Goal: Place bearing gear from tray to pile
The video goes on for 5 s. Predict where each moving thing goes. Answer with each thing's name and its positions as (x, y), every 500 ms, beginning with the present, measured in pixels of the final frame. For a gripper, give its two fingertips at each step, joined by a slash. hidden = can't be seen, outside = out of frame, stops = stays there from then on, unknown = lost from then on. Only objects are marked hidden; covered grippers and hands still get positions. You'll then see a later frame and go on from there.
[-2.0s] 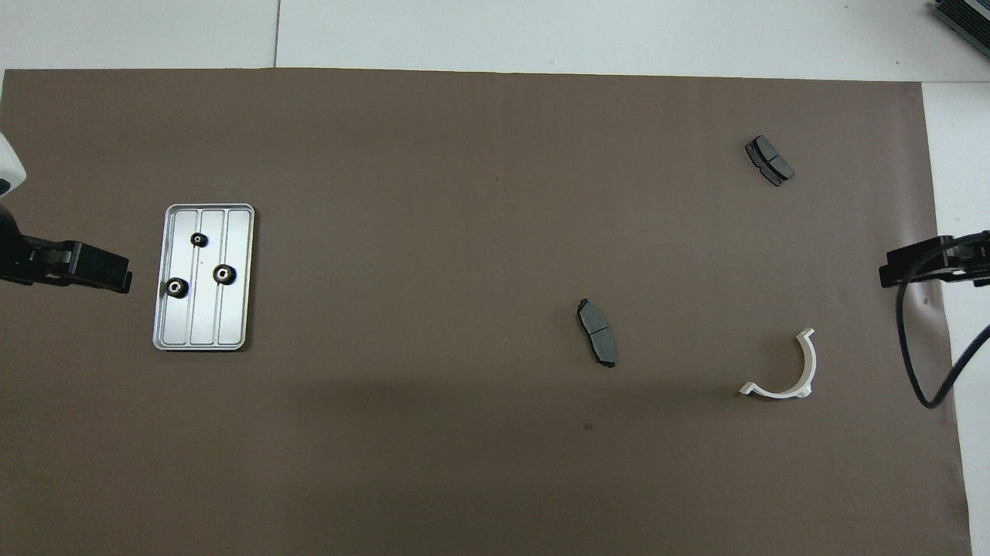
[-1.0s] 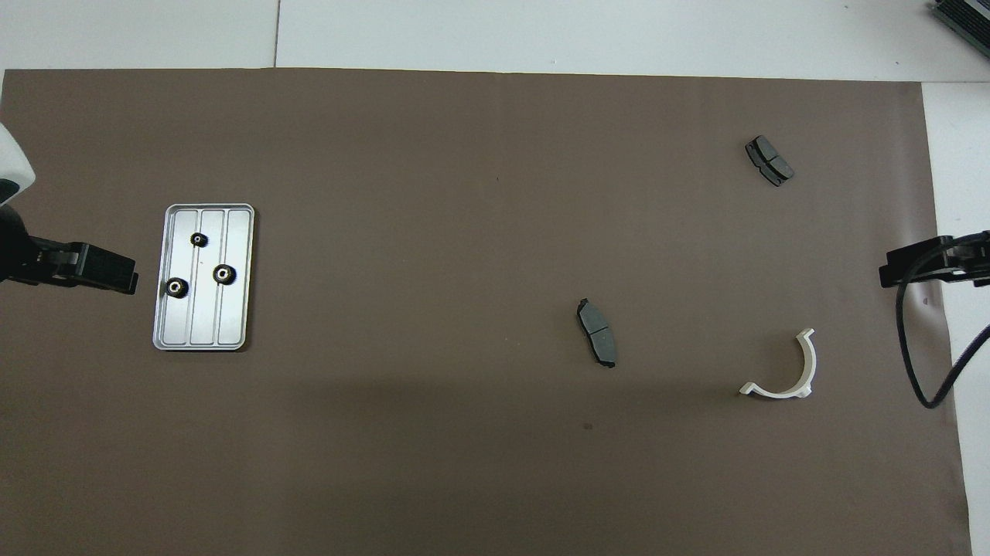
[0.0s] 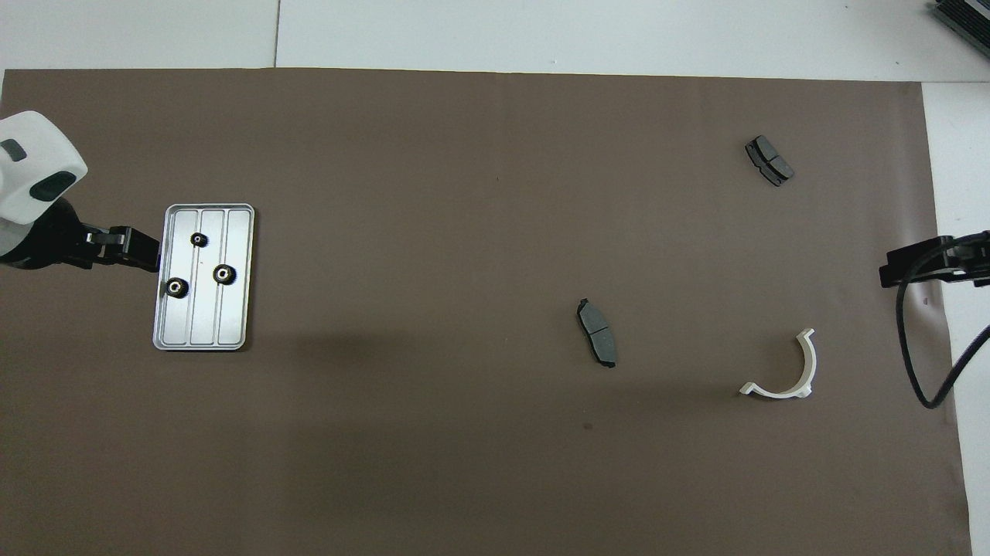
black bearing gear: (224, 275) (224, 275) (224, 275) (224, 275) (224, 275) (224, 275) (224, 275) (223, 261) (297, 252) hidden hidden
robot's left gripper: (149, 262)/(78, 260) (198, 247)/(151, 246) (227, 253)/(186, 254) (234, 258)/(199, 260) (235, 262)/(201, 265) (239, 269)/(207, 272) (233, 269)/(214, 271) (240, 245)/(219, 248) (377, 262)/(357, 269) (465, 289)/(445, 295) (500, 266)/(481, 272)

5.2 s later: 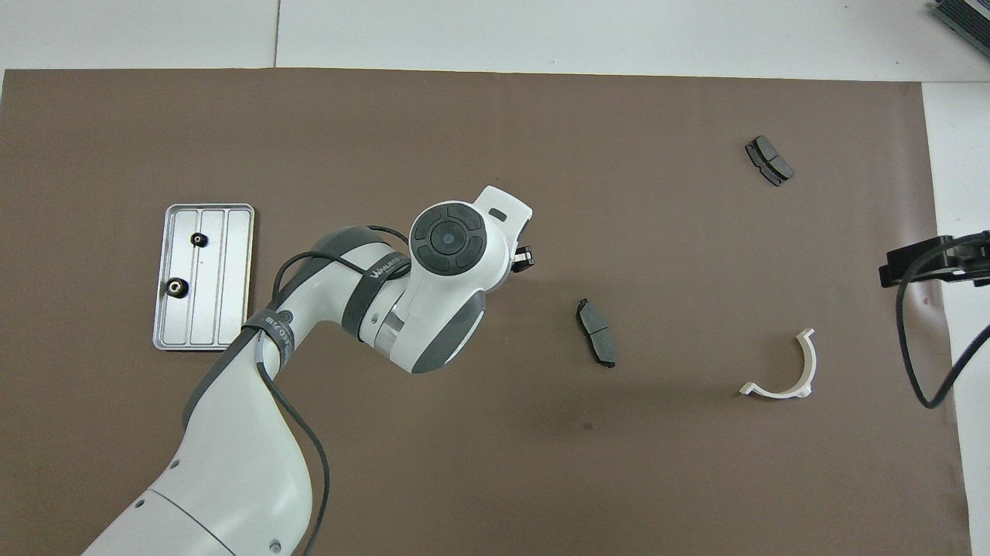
small black bearing gear: (198, 239) (198, 239) (198, 239) (198, 239) (198, 239) (198, 239) (198, 239) (198, 236) (200, 227) (267, 229) (320, 238)
robot's left gripper: (504, 262)/(481, 268) (492, 239)/(442, 253) (324, 205)/(275, 214) (216, 216)/(169, 214) (198, 235)/(159, 234) (207, 240)/(171, 240) (210, 241)/(181, 241) (203, 241)/(189, 241) (206, 227)/(192, 229) (282, 224)/(268, 229) (400, 255)/(387, 261)
robot's right gripper: (972, 272)/(886, 273) (966, 271)/(880, 273) (832, 241)/(756, 246) (611, 235)/(549, 231) (543, 258)/(487, 257) (527, 254)/(473, 252) (522, 268)/(473, 267) (511, 274)/(475, 274) (502, 274)/(483, 274) (533, 252)/(512, 251) (689, 204)/(666, 205)

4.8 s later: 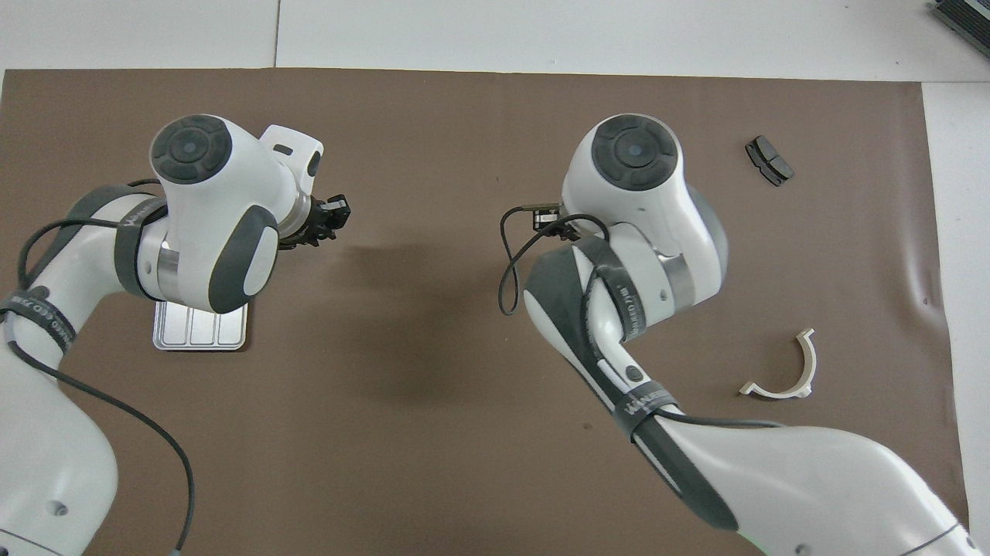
small black bearing gear: (320, 238) hidden hidden hidden hidden (518, 267) (518, 267) hidden hidden hidden hidden
robot's left gripper: (349, 237)/(335, 243) (467, 274)/(453, 279) (513, 264)/(500, 268) (548, 244)/(502, 260) (447, 204)/(397, 232) (304, 226)/(246, 240) (194, 237)/(136, 244) (188, 268)/(131, 276) (204, 275)/(149, 289) (208, 281)/(156, 299) (202, 284)/(167, 297)
robot's right gripper: (624, 220)/(602, 220) (729, 202)/(707, 204) (757, 222)/(737, 225) (752, 223)/(730, 225) (774, 207)/(719, 213) (665, 212)/(607, 212) (558, 235)/(503, 232) (543, 250)/(492, 249) (536, 261)/(501, 260) (529, 264)/(502, 264) (528, 265)/(500, 265)

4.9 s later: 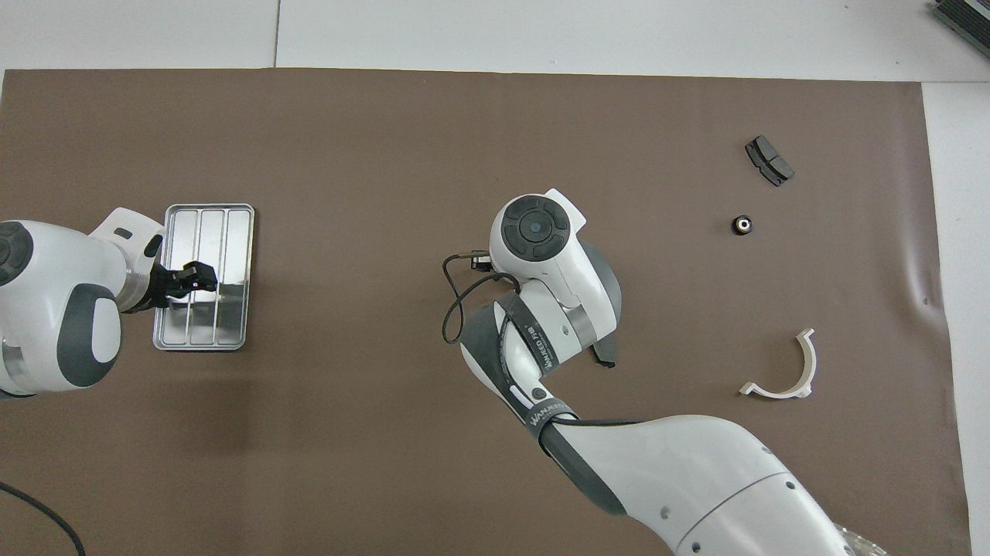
black bearing gear: (176, 287) (176, 287) (181, 280) (183, 278) (183, 278) (183, 278) (190, 272) (257, 242) (408, 261) (504, 259) (504, 259)
robot's left gripper: (202, 284)/(167, 297) (199, 284)/(171, 294) (194, 272)/(163, 284) (196, 267)/(164, 280) (194, 266)/(164, 278) (192, 268)/(168, 277) (189, 266)/(170, 273) (258, 229)/(239, 239) (404, 247)/(386, 261) (505, 234)/(477, 250) (497, 198)/(450, 231)
robot's right gripper: (528, 265)/(500, 265) (522, 264)/(509, 264) (532, 251)/(519, 251) (669, 201)/(654, 202) (698, 219)/(685, 220) (695, 218)/(681, 219) (718, 206)/(667, 208) (755, 198)/(693, 200) (716, 213)/(651, 214) (671, 230)/(609, 231) (665, 229)/(604, 230)

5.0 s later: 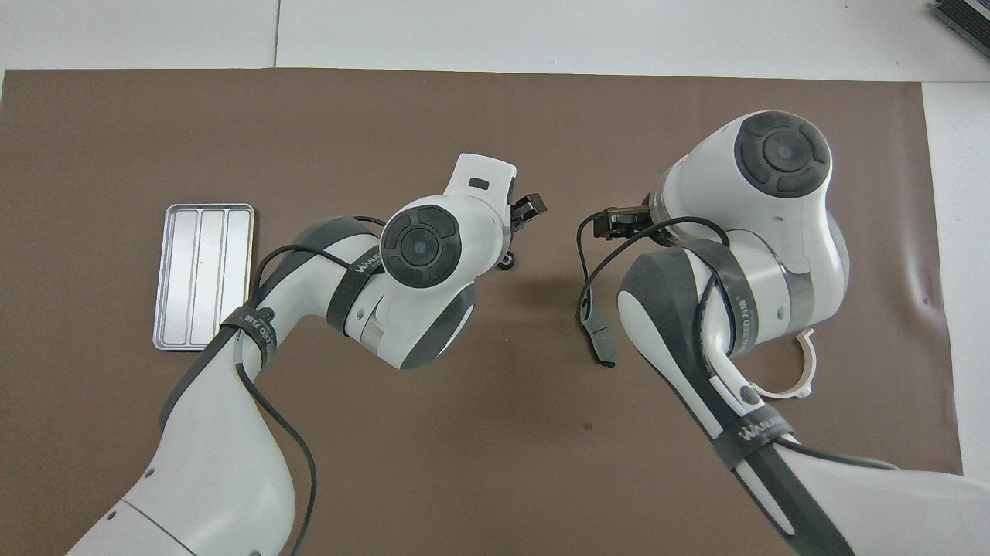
robot's left gripper: (497, 198)/(450, 231) (318, 203)/(257, 218) (158, 212)/(87, 214) (102, 225)/(14, 226) (100, 229)/(11, 230) (106, 238)/(22, 241) (110, 251)/(26, 254) (113, 253)/(29, 256) (113, 253)/(29, 256) (113, 254)/(29, 256) (144, 255)/(61, 253)
robot's right gripper: (665, 229)/(604, 230) (577, 242)/(521, 241) (532, 250)/(480, 249) (526, 254)/(489, 254) (524, 255)/(491, 255) (523, 256)/(490, 257) (517, 259)/(496, 259) (522, 257)/(503, 257) (662, 223)/(640, 225) (720, 276)/(701, 280) (722, 291)/(703, 295)

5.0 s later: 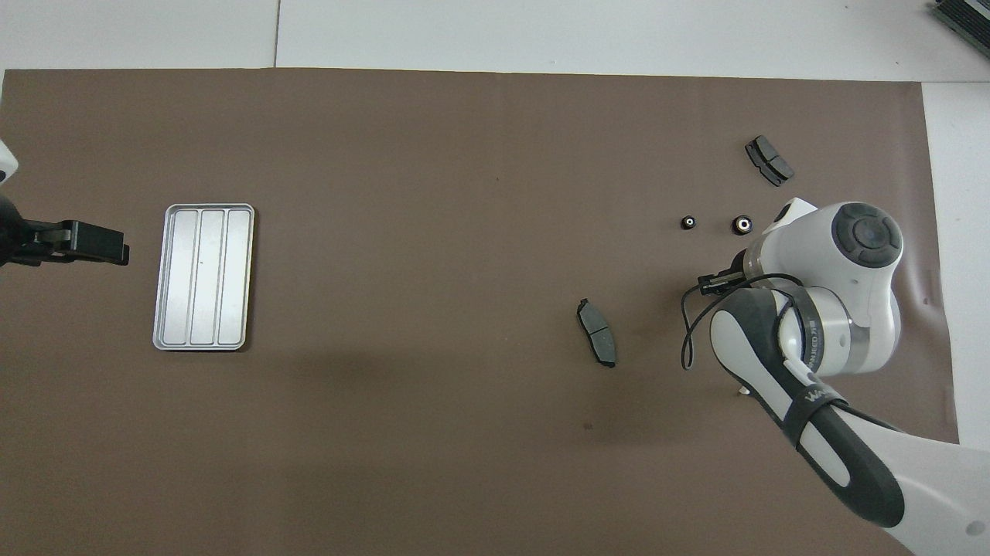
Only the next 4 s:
robot's right gripper: (722, 291)/(703, 295) (742, 275)/(691, 278) (782, 235)/(721, 230) (877, 259)/(803, 254) (927, 280)/(851, 275) (980, 268)/(894, 264) (964, 269)/(879, 268) stops

